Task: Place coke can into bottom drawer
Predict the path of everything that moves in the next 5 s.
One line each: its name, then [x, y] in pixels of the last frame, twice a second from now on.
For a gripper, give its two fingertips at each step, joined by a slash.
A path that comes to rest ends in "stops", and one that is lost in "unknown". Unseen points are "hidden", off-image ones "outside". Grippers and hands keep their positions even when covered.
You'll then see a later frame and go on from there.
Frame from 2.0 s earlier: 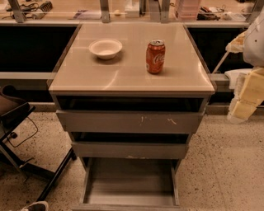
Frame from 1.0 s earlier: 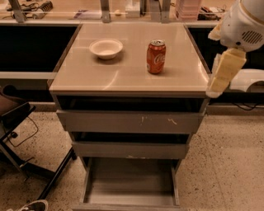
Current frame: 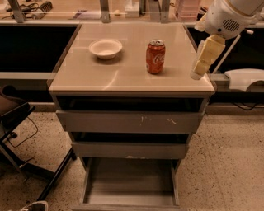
red coke can: [156, 57] [156, 57] [156, 57] [156, 57] [156, 57] [156, 57] [156, 57] [155, 58] [154, 59] [176, 41] [190, 16]
robot gripper: [195, 77]/[196, 28] [183, 73]/[183, 33] [172, 69]/[170, 37] [163, 66]/[161, 41] [160, 66]/[158, 42] [156, 67]/[155, 44] [150, 66]/[153, 46] [148, 63]/[152, 47] [147, 61]/[151, 49] [167, 45]/[173, 31] outside

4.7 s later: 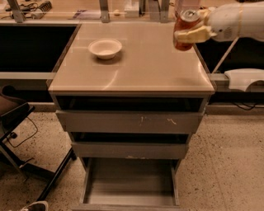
red coke can: [186, 30] [191, 8] [193, 3] [194, 6] [196, 10] [214, 48] [213, 72] [207, 93] [200, 119] [193, 145] [181, 159]
robot gripper: [176, 36]/[182, 20] outside outside outside [177, 11]/[193, 0] [190, 59]/[209, 34] [191, 83]/[209, 59] [187, 104]/[204, 81] [183, 128]/[198, 108] [178, 152]/[193, 135] [168, 165]/[181, 149]

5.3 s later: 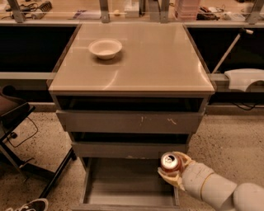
red coke can: [170, 164] [159, 167] [157, 169] [156, 170] [156, 171] [152, 174] [150, 177] [147, 179] [144, 180] stops
robot gripper: [159, 170]/[171, 155] [149, 172]/[161, 159] [148, 173]/[159, 161] [147, 174]/[159, 162] [147, 174]/[158, 164] [144, 177]/[156, 168] [143, 180]/[154, 172] [140, 182]/[151, 174] [137, 183]/[148, 177] stops

